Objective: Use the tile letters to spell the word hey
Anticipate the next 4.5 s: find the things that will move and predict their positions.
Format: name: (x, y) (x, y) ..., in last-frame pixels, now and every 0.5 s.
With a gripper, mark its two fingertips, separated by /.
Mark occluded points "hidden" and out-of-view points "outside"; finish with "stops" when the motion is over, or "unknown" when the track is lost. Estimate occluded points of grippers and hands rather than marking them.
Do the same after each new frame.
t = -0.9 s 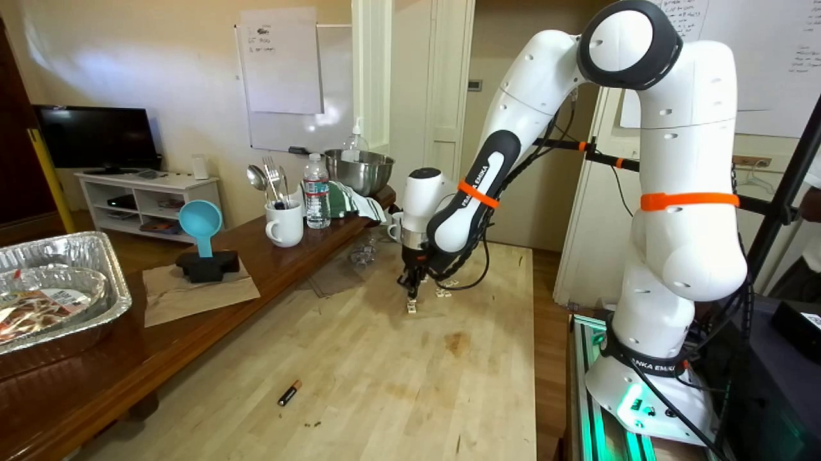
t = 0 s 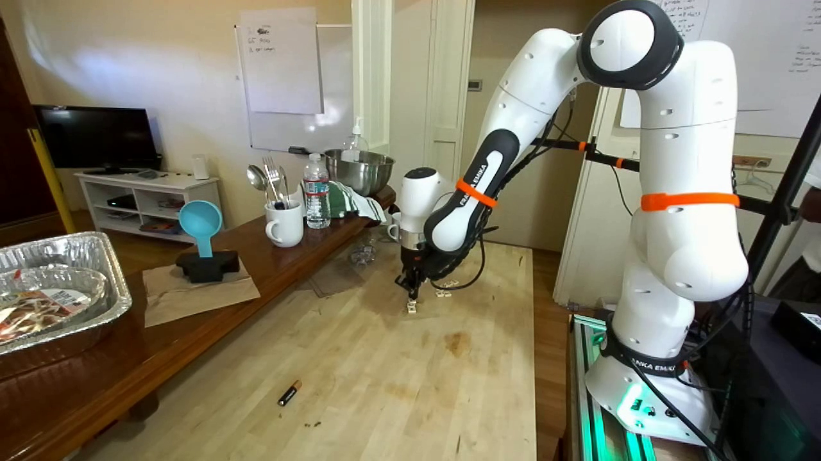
gripper: (413, 297)/(413, 297) (413, 297)/(413, 297) (412, 298)/(412, 298) (412, 298)/(412, 298) (410, 295)/(410, 295) (406, 292)/(405, 293) (404, 288)/(395, 298) (408, 279)/(402, 297) (407, 274)/(407, 293) (408, 270)/(410, 289)

